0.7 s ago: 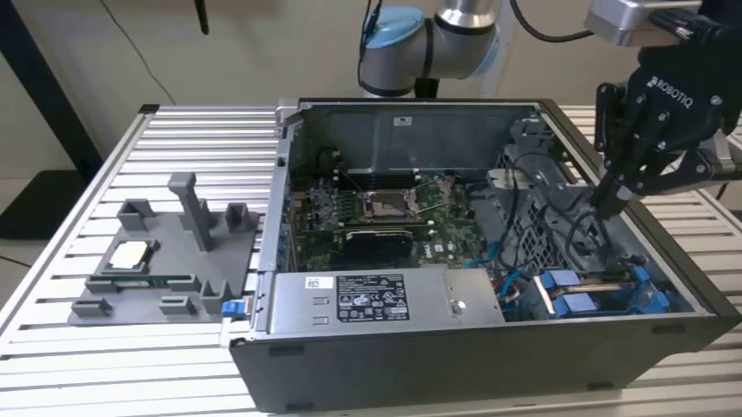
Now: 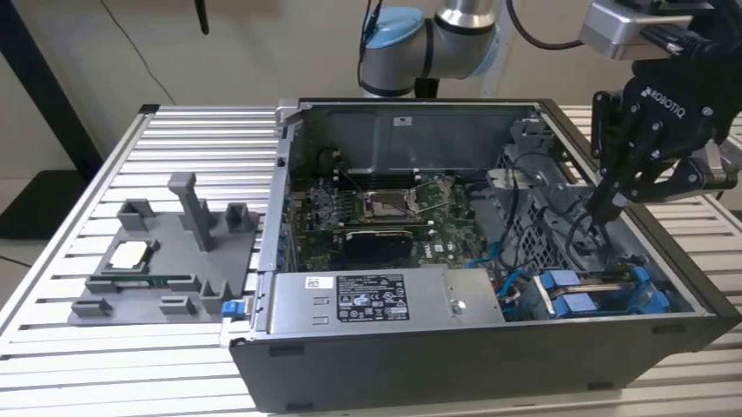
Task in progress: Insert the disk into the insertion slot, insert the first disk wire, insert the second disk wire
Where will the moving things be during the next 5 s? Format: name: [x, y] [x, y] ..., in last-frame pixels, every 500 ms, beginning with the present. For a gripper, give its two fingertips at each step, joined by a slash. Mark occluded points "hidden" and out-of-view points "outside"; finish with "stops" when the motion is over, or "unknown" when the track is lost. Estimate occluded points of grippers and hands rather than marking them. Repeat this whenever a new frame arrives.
gripper: [599, 211]/[602, 216] [598, 213]/[601, 218] [597, 215]/[600, 219] [596, 216]/[600, 220] [595, 218]/[599, 222] [593, 225]/[596, 229] [592, 231]/[595, 235] [590, 237]/[593, 241] [591, 241]/[594, 245] [595, 243]/[598, 248] [598, 250]/[602, 254]

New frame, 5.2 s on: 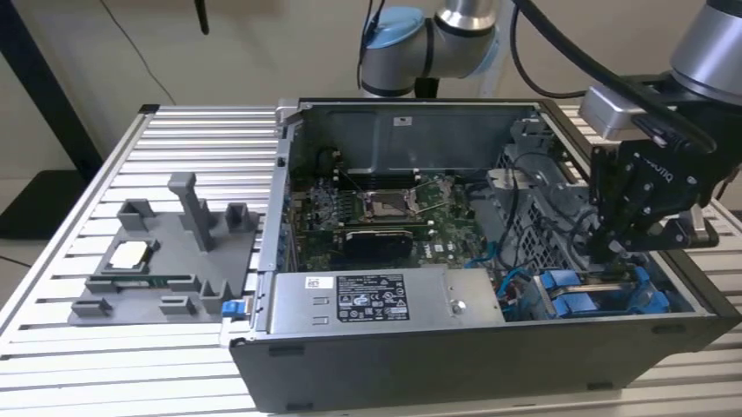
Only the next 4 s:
gripper: [598, 252]/[601, 257] [599, 257]/[602, 262] [601, 261]/[604, 265] [600, 263]/[603, 267] [598, 267]/[601, 271] [600, 256]/[608, 267] [610, 242]/[619, 253] [616, 235]/[625, 246] [615, 235]/[625, 246]

